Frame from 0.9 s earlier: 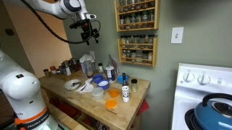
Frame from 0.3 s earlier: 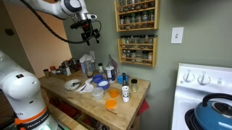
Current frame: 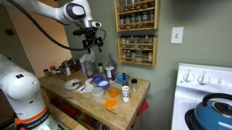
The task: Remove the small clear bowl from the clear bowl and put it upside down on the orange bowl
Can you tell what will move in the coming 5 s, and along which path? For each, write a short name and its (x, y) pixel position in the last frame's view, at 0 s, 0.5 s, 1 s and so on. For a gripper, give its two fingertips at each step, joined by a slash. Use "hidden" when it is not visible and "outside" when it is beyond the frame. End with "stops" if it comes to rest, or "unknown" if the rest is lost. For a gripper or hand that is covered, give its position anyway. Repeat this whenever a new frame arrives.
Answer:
gripper: (101, 52)/(91, 53) (98, 63)/(87, 64) (97, 69)/(86, 68) (97, 79)/(86, 78) (98, 80)/(87, 79) (99, 84)/(89, 83) (100, 87)/(91, 86) (102, 89)/(93, 88) (101, 91)/(95, 90) stops

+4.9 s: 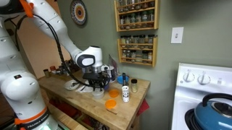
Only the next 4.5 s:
small clear bowl: (98, 92) (96, 89) (95, 81) (99, 81) (103, 81) (106, 86) (110, 88) (113, 90) (114, 91) (115, 91)
gripper: (101, 91)/(95, 91) (99, 88)/(92, 88) (98, 80)/(91, 79) (102, 76)/(95, 75) (106, 80)/(100, 78) (110, 81)/(104, 79) (112, 86)/(106, 85) (115, 87)/(109, 86) (116, 88)/(111, 87) (118, 89)/(110, 86)

